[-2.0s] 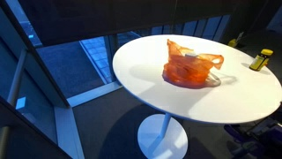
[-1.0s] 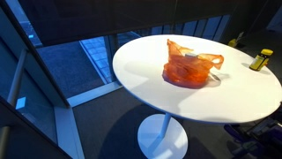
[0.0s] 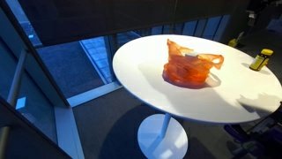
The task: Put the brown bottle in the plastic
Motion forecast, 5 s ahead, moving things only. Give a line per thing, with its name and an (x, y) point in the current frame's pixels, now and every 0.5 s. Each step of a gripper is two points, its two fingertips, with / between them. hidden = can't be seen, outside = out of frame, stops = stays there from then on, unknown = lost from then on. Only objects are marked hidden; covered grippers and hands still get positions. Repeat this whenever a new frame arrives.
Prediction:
gripper: (275, 19)/(253, 25) (261, 31)/(241, 35) (259, 34)/(239, 36) (261, 35)/(239, 37) (260, 38)/(238, 40) (265, 41)/(243, 42) (273, 43)/(250, 44) (274, 47)/(251, 48) (273, 51)/(251, 51) (274, 53)/(252, 53) (268, 55)/(256, 55)

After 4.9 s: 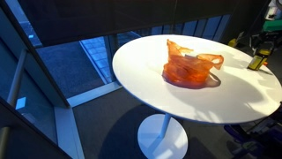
brown bottle with yellow cap and label: (259, 60) (254, 59) (246, 55) (237, 50) (227, 45) (220, 43) (216, 48) (213, 51) (209, 56) (205, 61) (202, 65)
gripper: (270, 55)/(255, 55) (265, 54)/(252, 55) (251, 49)/(239, 50) (241, 42)/(229, 43) (234, 39)/(223, 39) (228, 37)/(217, 37) (223, 41)/(213, 41) (222, 45)/(211, 45) (216, 49)/(206, 49) (211, 55)/(201, 55) (210, 58)/(200, 59)

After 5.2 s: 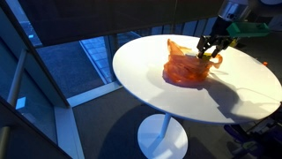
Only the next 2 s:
gripper: (212, 57)/(200, 58) (219, 51)/(202, 51) (232, 38)/(213, 40) (250, 17)/(232, 21) outside/(258, 2)

